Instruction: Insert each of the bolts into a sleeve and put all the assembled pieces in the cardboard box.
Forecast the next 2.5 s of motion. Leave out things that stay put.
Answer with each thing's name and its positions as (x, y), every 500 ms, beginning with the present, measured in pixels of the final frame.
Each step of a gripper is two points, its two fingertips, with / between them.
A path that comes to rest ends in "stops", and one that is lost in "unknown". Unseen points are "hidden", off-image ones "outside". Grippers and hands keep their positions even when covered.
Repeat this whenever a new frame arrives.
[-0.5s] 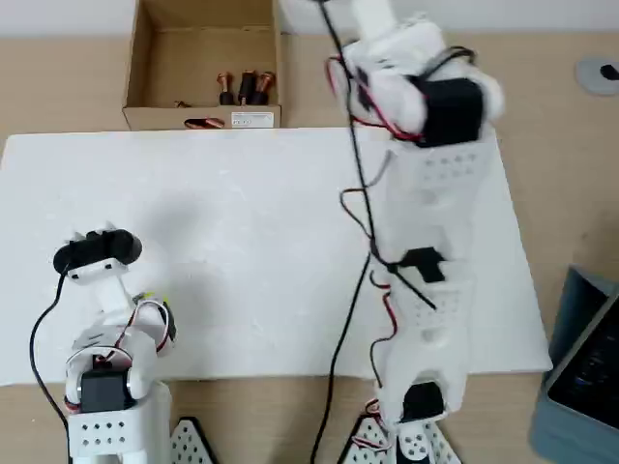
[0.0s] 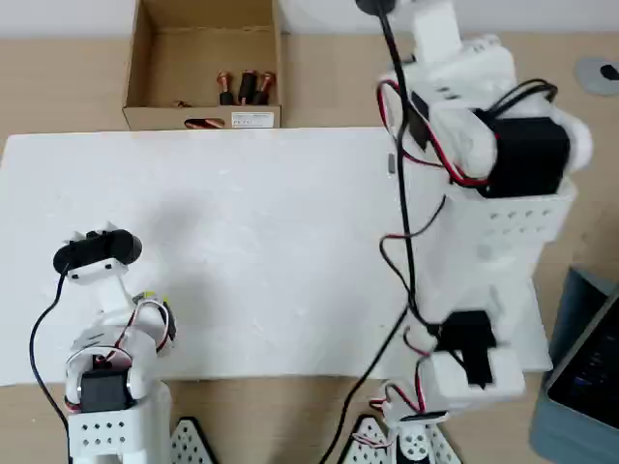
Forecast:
right gripper: (422, 64)/(433, 61) (452, 95)/(463, 93) (438, 148)/(449, 146) (416, 212)/(426, 210) (410, 236)/(420, 234) (410, 240)/(420, 238)

